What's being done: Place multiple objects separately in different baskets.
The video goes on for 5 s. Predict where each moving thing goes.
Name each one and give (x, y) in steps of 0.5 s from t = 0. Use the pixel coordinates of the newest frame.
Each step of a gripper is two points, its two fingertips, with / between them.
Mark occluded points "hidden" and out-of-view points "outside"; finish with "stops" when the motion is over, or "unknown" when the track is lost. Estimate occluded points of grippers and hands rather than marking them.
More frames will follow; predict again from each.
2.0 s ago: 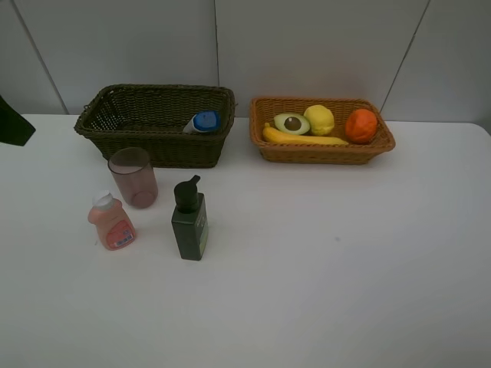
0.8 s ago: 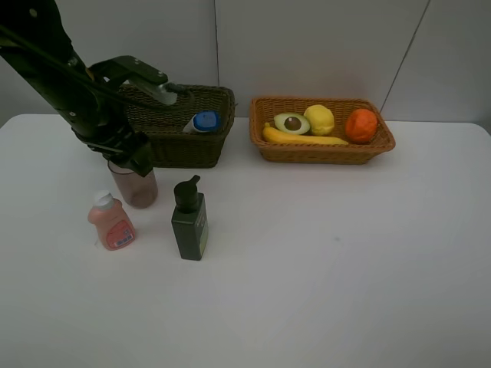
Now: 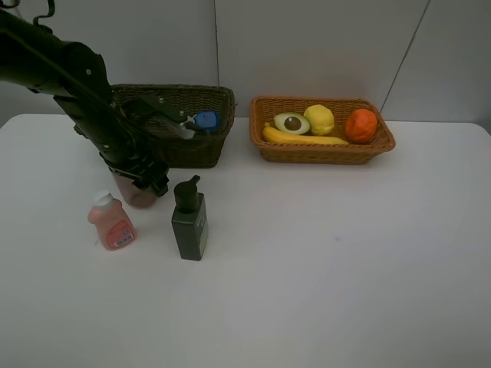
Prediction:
translucent pink cup: (134, 177) (136, 173) (138, 168) (136, 171) (124, 166) (105, 121) (83, 66) (105, 72) (116, 99) (122, 116) (122, 117)
robot gripper: (143, 188)/(162, 196) (147, 184)/(164, 190) (150, 180)/(165, 185) (149, 181)/(164, 185) (139, 172)/(154, 175) (120, 130)/(137, 133) (100, 79)/(117, 82) (109, 90)/(119, 101) (121, 116)/(129, 130) (129, 130)/(138, 145) (127, 131)/(136, 146)

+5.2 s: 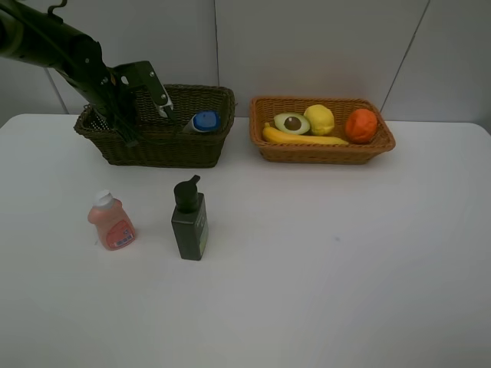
robot gripper: (125, 131)/(133, 146) (125, 132)/(134, 147) (127, 136)/(140, 135) (129, 138)/(143, 128) (123, 127)/(137, 119) (108, 109)/(122, 105) (105, 107)/(123, 108) (129, 130)/(165, 136) (152, 154)/(200, 165) (164, 181)/(208, 197) (166, 205)/(209, 219)

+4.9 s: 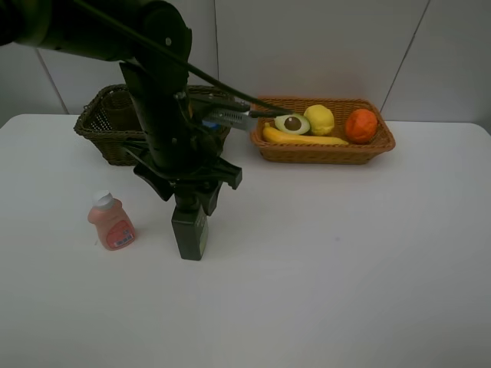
dark green pump bottle: (189, 219) (189, 219) (189, 220) (189, 220) (189, 220) (189, 213) (189, 197) (202, 161) (214, 101) (197, 64) (166, 49)
robot gripper: (166, 201)/(209, 215) (167, 217)/(209, 232) (172, 219)/(203, 232) (175, 220)/(200, 231) (175, 220)/(200, 231) (175, 212)/(200, 223) (174, 194)/(201, 206) (186, 157)/(216, 169) (198, 96)/(228, 109) (184, 64)/(213, 74) (160, 55)/(186, 61)

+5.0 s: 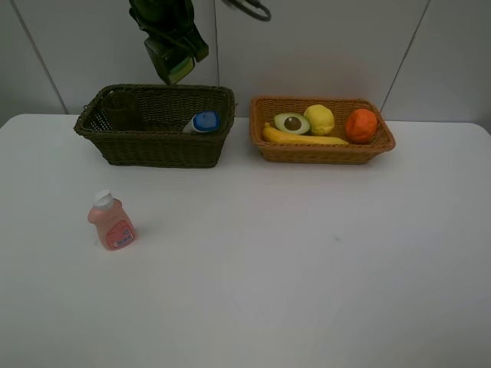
dark green pump bottle: (166, 49) (167, 81) (166, 99) (165, 106) (165, 108) stops
robot gripper: (160, 55)/(186, 61) (162, 86)/(188, 92) (160, 103)/(187, 109) (159, 110)/(185, 116) (157, 111)/(186, 116) (155, 112)/(186, 117) (152, 111)/(186, 116) (141, 84)/(174, 101) (129, 87)/(165, 109) (102, 129)/(125, 146) (87, 180)/(107, 196)

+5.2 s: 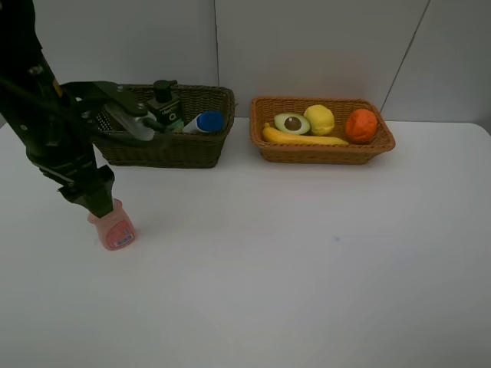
pink bottle with white cap: (111, 222) (111, 222) (111, 222) (111, 223) (112, 224) (113, 226) (116, 192) (120, 150) (135, 106) (155, 94) (164, 109)
robot gripper: (83, 201)/(104, 216) (97, 217)/(118, 230) (103, 231)/(125, 244) (105, 226)/(124, 236) (105, 225)/(124, 235) (105, 225)/(124, 235) (109, 190)/(128, 200) (114, 147)/(134, 157) (129, 102)/(148, 111) (152, 93)/(170, 101) (164, 111)/(181, 122)

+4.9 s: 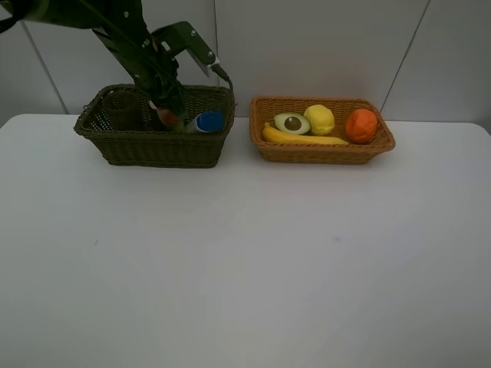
pink bottle with white cap: (164, 107) (165, 118) stops
robot gripper: (164, 108)/(182, 119) (163, 120)/(178, 133) (161, 124)/(177, 138) (161, 126)/(177, 140) (162, 126)/(181, 135) (163, 126)/(185, 131) (159, 114)/(179, 119) (153, 99)/(170, 106) (136, 94)/(151, 100) (87, 121)/(101, 115) (50, 142)/(63, 127)

